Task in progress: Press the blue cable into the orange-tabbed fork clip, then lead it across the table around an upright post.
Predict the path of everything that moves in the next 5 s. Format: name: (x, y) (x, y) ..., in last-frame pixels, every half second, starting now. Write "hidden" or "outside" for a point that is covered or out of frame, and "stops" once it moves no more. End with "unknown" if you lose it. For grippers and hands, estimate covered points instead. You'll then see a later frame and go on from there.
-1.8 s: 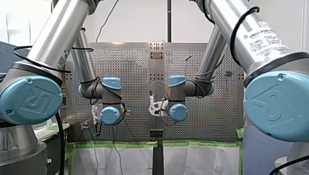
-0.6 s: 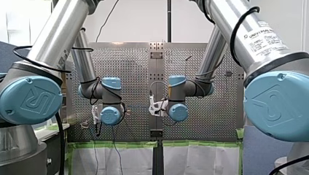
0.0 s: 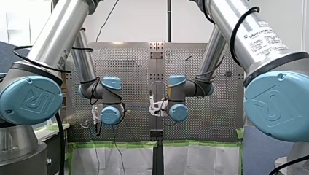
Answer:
blue cable: (117, 138) (117, 138) (117, 139) (117, 140) (116, 141) (115, 142) stops
robot's left gripper: (121, 107) (121, 107) (121, 107) (121, 107) (122, 111) (120, 115) (123, 108) (118, 104) (114, 111) (110, 116) (109, 123)
robot's right gripper: (166, 103) (166, 103) (166, 103) (164, 115) (164, 117) (164, 117) (162, 115) (159, 104) (160, 115) (160, 115) (159, 112)

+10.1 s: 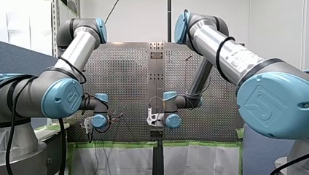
robot's left gripper: (108, 119) (109, 117) (109, 115) (110, 117) (108, 120) (110, 125) (111, 120) (111, 117) (113, 117) (116, 119) (117, 117)
robot's right gripper: (159, 118) (168, 117) (171, 114) stops

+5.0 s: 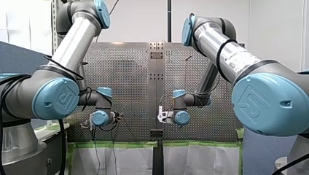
robot's left gripper: (117, 117) (112, 119) (112, 120) (116, 120) (124, 115) (126, 111) (129, 114) (129, 111) (129, 114) stops

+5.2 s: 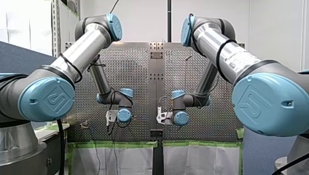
blue cable: (118, 140) (118, 140) (119, 138) (121, 132) (121, 127) (122, 122) (123, 116) (123, 112) (124, 110) (125, 108) (127, 108)
robot's left gripper: (127, 116) (127, 116) (130, 112) (134, 100) (137, 90) (139, 76) (139, 63) (143, 54) (148, 44) (154, 42) (158, 39)
robot's right gripper: (169, 117) (169, 118) (171, 118) (171, 106) (171, 91) (172, 75) (173, 60) (175, 45) (180, 43) (186, 42) (194, 40)

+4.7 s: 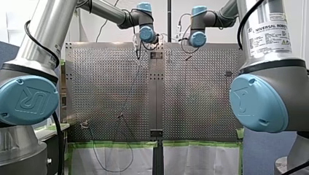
blue cable: (126, 108) (127, 107) (130, 107) (131, 108) (133, 108) (133, 109) (134, 109) (134, 110) (134, 111) stops
robot's left gripper: (155, 38) (163, 42) (170, 41) (175, 47) (179, 48) (178, 49) (177, 53) (177, 61) (177, 65) (176, 68) (173, 71)
robot's right gripper: (190, 39) (198, 40) (204, 39) (209, 40) (212, 42) (215, 47) (216, 50) (217, 54) (216, 64) (216, 69) (217, 79)

